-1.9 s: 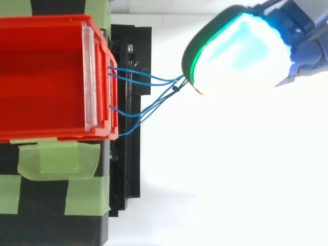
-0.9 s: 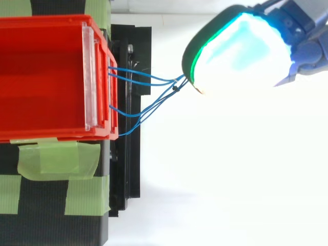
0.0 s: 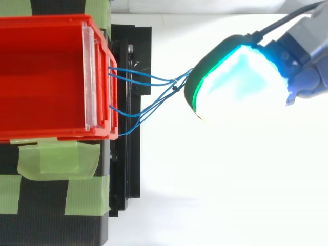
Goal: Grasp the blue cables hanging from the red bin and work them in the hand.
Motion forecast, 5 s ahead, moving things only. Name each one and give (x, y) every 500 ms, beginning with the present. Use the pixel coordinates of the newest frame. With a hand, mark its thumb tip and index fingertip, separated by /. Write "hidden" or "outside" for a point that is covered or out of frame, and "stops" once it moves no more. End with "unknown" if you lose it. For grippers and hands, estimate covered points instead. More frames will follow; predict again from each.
robot hand: (327, 190)/(202, 114) (327, 200)/(205, 129) (327, 209)/(208, 140) (327, 222)/(214, 159) (327, 226)/(218, 163) (327, 223)/(218, 161) (327, 211)/(218, 151) (327, 201)/(219, 143) (327, 196)/(220, 142) (327, 194)/(221, 141) (327, 188)/(220, 136)

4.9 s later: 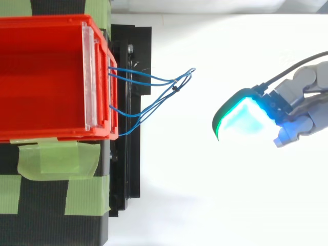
robot hand: (327, 192)/(222, 140) (327, 171)/(215, 120) (327, 150)/(207, 101) (324, 135)/(203, 90) (315, 128)/(204, 93) (302, 126)/(202, 98) (290, 101)/(196, 72) (268, 71)/(187, 39) (245, 63)/(179, 29) (237, 69)/(172, 28) (227, 85)/(168, 39)

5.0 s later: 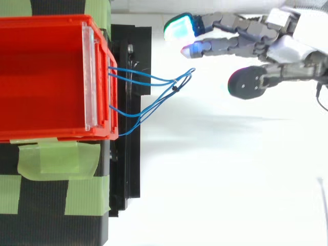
blue cable bundle: (155, 93) (155, 97) (155, 102) (159, 107) (167, 106) (173, 101) (175, 99) (175, 100) (174, 104) (174, 108) (171, 114)
robot hand: (227, 85)/(168, 39) (208, 102)/(152, 61) (199, 114)/(145, 72) (197, 121)/(145, 80) (198, 131)/(148, 98) (201, 133)/(163, 120) (200, 129)/(180, 135) (191, 133)/(182, 141) (185, 140)/(179, 145) (184, 143)/(177, 147) (179, 145)/(173, 148)

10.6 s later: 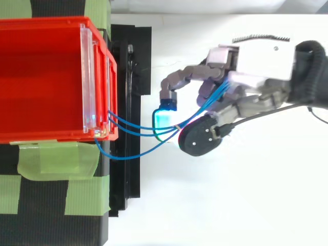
blue cable bundle: (171, 122) (184, 108) (190, 101) (187, 103) (188, 108) (190, 107) (187, 100) (187, 91) (190, 86) (195, 78) (199, 70)
robot hand: (179, 143)/(166, 141) (202, 127)/(184, 124) (210, 116)/(189, 114) (204, 120)/(185, 112) (200, 153)/(187, 138) (195, 163)/(188, 150) (188, 150)/(186, 142) (189, 126)/(189, 130) (193, 94)/(198, 115) (200, 67)/(205, 97) (208, 40)/(211, 79)

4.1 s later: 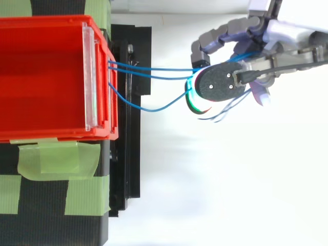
blue cable bundle: (191, 85) (196, 77) (200, 68) (191, 67) (191, 74) (192, 75) (192, 74) (191, 75) (190, 77) (187, 91) (187, 111)
robot hand: (194, 88)/(200, 112) (202, 61)/(206, 94) (210, 35)/(212, 76) (191, 38)/(196, 71) (197, 58)/(195, 82) (200, 73)/(194, 81) (191, 83)/(194, 82) (189, 83)/(193, 83) (187, 83)/(191, 84) (179, 104)/(182, 101) (179, 133)/(183, 124)

